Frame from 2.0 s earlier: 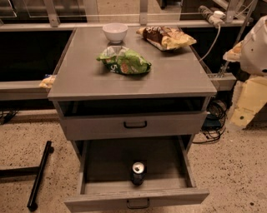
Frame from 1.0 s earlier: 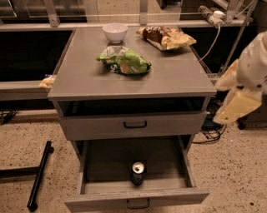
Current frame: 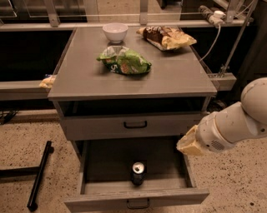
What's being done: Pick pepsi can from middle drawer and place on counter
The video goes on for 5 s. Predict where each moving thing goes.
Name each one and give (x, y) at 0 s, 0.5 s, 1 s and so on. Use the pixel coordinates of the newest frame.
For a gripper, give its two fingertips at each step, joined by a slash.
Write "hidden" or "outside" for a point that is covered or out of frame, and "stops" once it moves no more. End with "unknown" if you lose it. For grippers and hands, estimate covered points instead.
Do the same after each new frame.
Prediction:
robot gripper: (177, 149)/(177, 145) (175, 152)/(175, 148) (166, 159)/(166, 156) (156, 163)/(156, 159) (152, 166)/(152, 162) (152, 169)/(152, 166) (151, 172)/(150, 169) (149, 176)/(149, 165) (147, 188)/(148, 154) (142, 184)/(143, 152) (139, 183)/(139, 151)

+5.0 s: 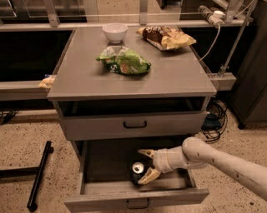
blue pepsi can: (138, 173) (138, 173) (138, 173) (141, 174) (147, 176) (154, 168) (157, 151) (158, 142) (159, 115) (160, 88) (163, 67)
robot gripper: (139, 183)/(139, 151) (136, 181)/(136, 155) (132, 180)/(132, 159) (134, 179)/(134, 161) (141, 181)/(141, 164) (147, 172)/(146, 155) (149, 156)/(149, 137) (149, 146)/(150, 127) (149, 118)/(151, 98) (149, 90)/(152, 68) (151, 68)/(155, 45)

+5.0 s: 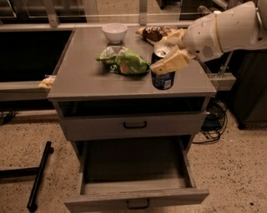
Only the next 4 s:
blue pepsi can: (163, 67) (165, 64) (168, 62) (170, 62) (171, 66) (172, 69) stops
robot gripper: (151, 68)/(155, 45) (153, 63)/(158, 43) (156, 61)/(161, 42) (159, 59)/(164, 43) (161, 62)/(166, 47) (162, 65)/(168, 51) (163, 66)/(169, 53) (162, 72)/(171, 47) (162, 78)/(174, 41)

